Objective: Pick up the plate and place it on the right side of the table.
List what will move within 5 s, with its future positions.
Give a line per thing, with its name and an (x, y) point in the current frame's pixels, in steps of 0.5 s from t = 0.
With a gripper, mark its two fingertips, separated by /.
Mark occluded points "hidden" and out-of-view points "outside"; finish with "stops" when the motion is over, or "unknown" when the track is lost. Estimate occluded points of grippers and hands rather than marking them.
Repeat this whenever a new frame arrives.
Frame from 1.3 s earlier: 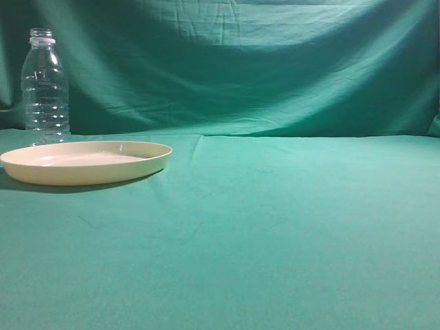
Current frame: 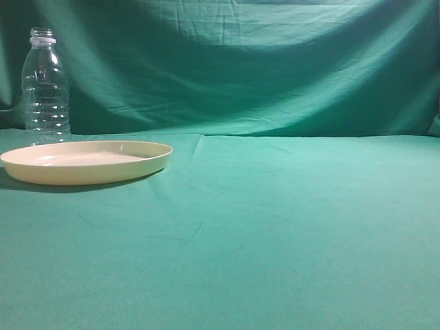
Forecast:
cream round plate: (86, 162) (86, 162) (86, 162) (86, 162) (86, 162) (86, 162) (89, 158) (174, 84) (264, 54) (369, 116) (414, 156)
black robot gripper: outside outside outside outside (172, 104)/(195, 104) (139, 158)/(189, 155) (162, 152)/(175, 154) (233, 64)/(242, 66) (281, 5)/(288, 6) outside outside

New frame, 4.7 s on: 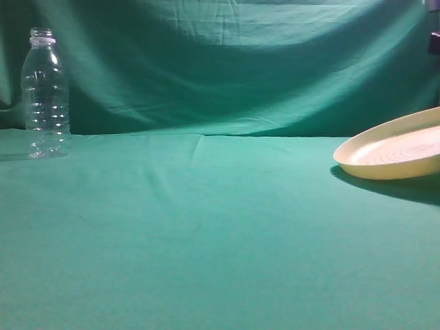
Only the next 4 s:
cream round plate: (415, 143) (413, 167) stops

